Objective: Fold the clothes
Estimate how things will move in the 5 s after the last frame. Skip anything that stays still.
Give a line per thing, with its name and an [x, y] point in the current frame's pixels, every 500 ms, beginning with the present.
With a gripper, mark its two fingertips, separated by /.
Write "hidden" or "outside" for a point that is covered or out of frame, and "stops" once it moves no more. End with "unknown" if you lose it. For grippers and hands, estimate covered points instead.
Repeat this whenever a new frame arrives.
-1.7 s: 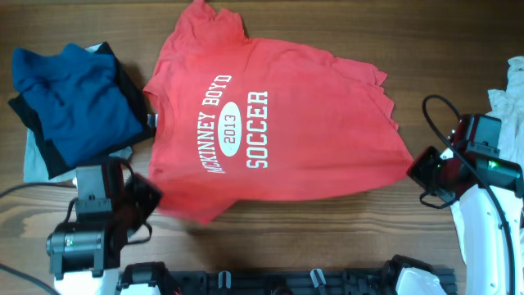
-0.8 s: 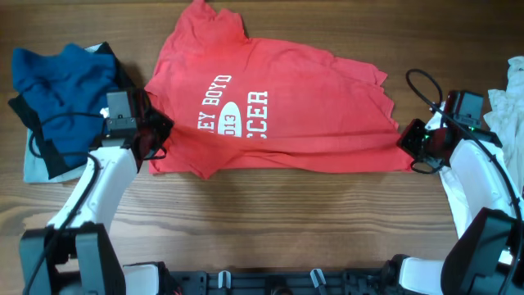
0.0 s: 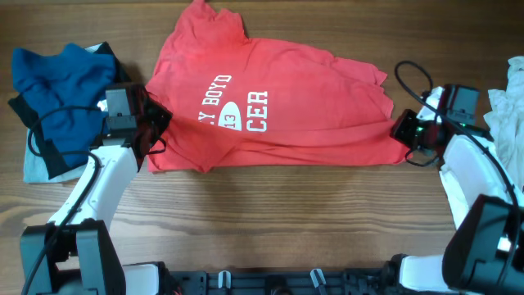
robot's left gripper: [158, 114]/[158, 114] [156, 114]/[157, 114] [154, 118]/[161, 109] [175, 154]/[184, 145] [200, 157]/[217, 150] [208, 156]/[224, 152] [212, 153]/[218, 152] [213, 151]/[215, 151] [214, 149]/[214, 149] [209, 129]/[209, 129] [197, 117]/[203, 115]
robot's right gripper: [393, 129]/[394, 129] [396, 127]/[396, 127] [392, 126]/[400, 132] [385, 144]/[398, 153] [386, 143]/[398, 152] [386, 143]/[398, 152] [386, 143]/[398, 152] [386, 144]/[397, 152] [387, 155]/[391, 157] stops

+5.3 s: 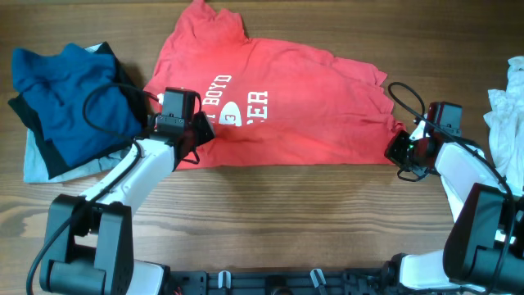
red soccer T-shirt: [261, 105] [261, 107] [260, 109] [260, 116] [264, 132] [269, 141] stops
robot's left gripper: [196, 128]/[202, 125] [189, 148]/[198, 145] [186, 157]/[195, 153] [186, 164]/[192, 162] [193, 188]/[195, 188] [200, 195]/[204, 194] [185, 152]/[217, 146] [154, 75]/[186, 67] [156, 75]/[183, 69] [183, 83]/[183, 83] [181, 87]/[181, 87]
robot's right gripper: [389, 153]/[391, 155] [389, 154]/[392, 156] [383, 149]/[391, 154] [390, 160]/[390, 160] [404, 178]/[404, 178] [420, 182]/[425, 187] [411, 168]/[423, 178] [402, 152]/[418, 166] [401, 153]/[417, 166] [403, 148]/[418, 160] [397, 111]/[415, 124]

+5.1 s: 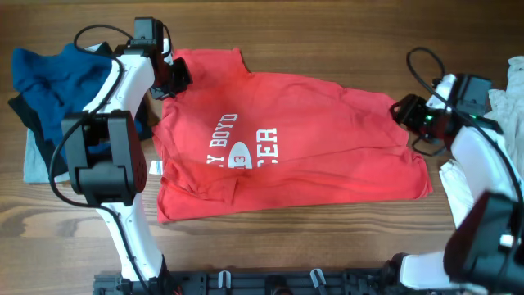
red soccer T-shirt: [271, 143] [271, 143] [271, 143] [271, 143] [271, 143] [271, 144] [272, 145] [273, 146] [277, 157] [282, 168] [285, 174]
robot's left gripper: [181, 86]/[181, 86] [181, 90]/[181, 89] [181, 90]/[181, 90] [181, 90]/[181, 90] [181, 90]/[181, 90] [181, 90]/[181, 90] [181, 90]/[181, 90] [175, 83]/[175, 83] [160, 106]/[160, 106] [162, 130]/[162, 130] [165, 149]/[165, 149]
robot's right gripper: [392, 109]/[410, 121] [389, 109]/[403, 120] [383, 99]/[396, 108] [389, 101]/[394, 105] [390, 99]/[395, 103] [387, 97]/[392, 101] [389, 100]/[389, 100] [398, 111]/[398, 111] [415, 121]/[415, 121] [428, 138]/[429, 138] [437, 145]/[437, 146]

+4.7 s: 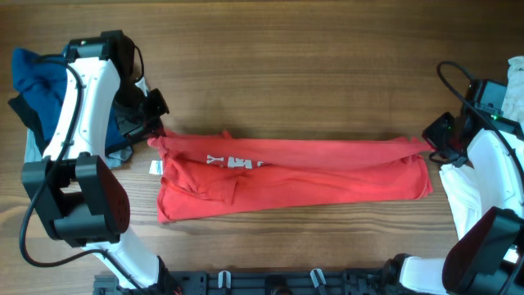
robot's left gripper: [164, 137]/[164, 137] [171, 162]/[171, 162] [174, 179]/[174, 179] [174, 180]/[175, 180] [173, 182]/[173, 182] [171, 190]/[178, 188] [186, 154]/[193, 150] [215, 143]/[226, 138] [213, 142]/[224, 137] [221, 144]/[221, 144] [228, 155]/[228, 155]
robot's right gripper: [437, 143]/[437, 143] [436, 150]/[436, 150] [439, 160]/[440, 160] [440, 161]/[443, 163] [433, 158]/[443, 165] stops

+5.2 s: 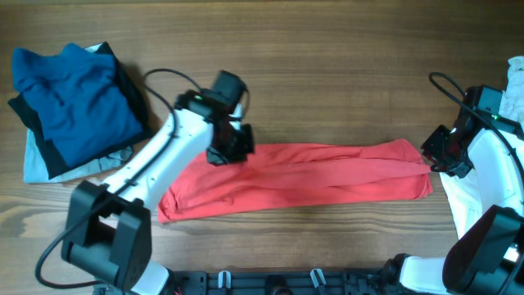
red soccer T-shirt: [286, 177] [286, 177] [286, 177] [286, 177] [286, 177] [285, 176] [295, 176] [307, 176] [300, 177] [289, 178] [281, 179]
robot's left gripper: [245, 161]/[245, 161] [257, 171]/[257, 171] [246, 167]/[254, 167] [229, 176]/[238, 175] [226, 184]/[236, 182] [226, 183]/[237, 182] [227, 181]/[238, 179] [212, 163]/[224, 159] stops
robot's right gripper: [431, 156]/[441, 164] [430, 156]/[440, 164] [430, 156]/[440, 164] [416, 164]/[433, 177] [414, 156]/[432, 170] [408, 162]/[424, 174] [410, 160]/[410, 161] [437, 158]/[437, 159] [434, 146]/[435, 146] [374, 142]/[375, 142] [335, 146]/[336, 146]

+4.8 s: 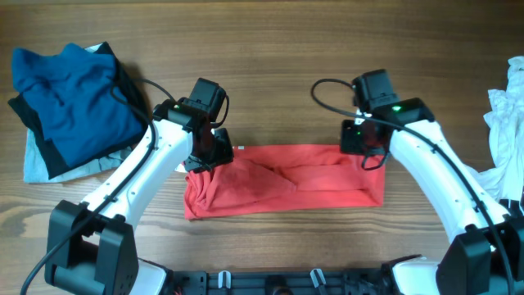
robot's right gripper: [351, 145]/[352, 145] [323, 153]/[323, 153] [306, 157]/[318, 156] [312, 149]/[322, 149] [314, 152]/[316, 152] [292, 153]/[294, 153] [300, 159]/[306, 157] [312, 161]/[321, 161] [316, 178]/[324, 178] [310, 180]/[318, 180] [312, 181]/[319, 181]

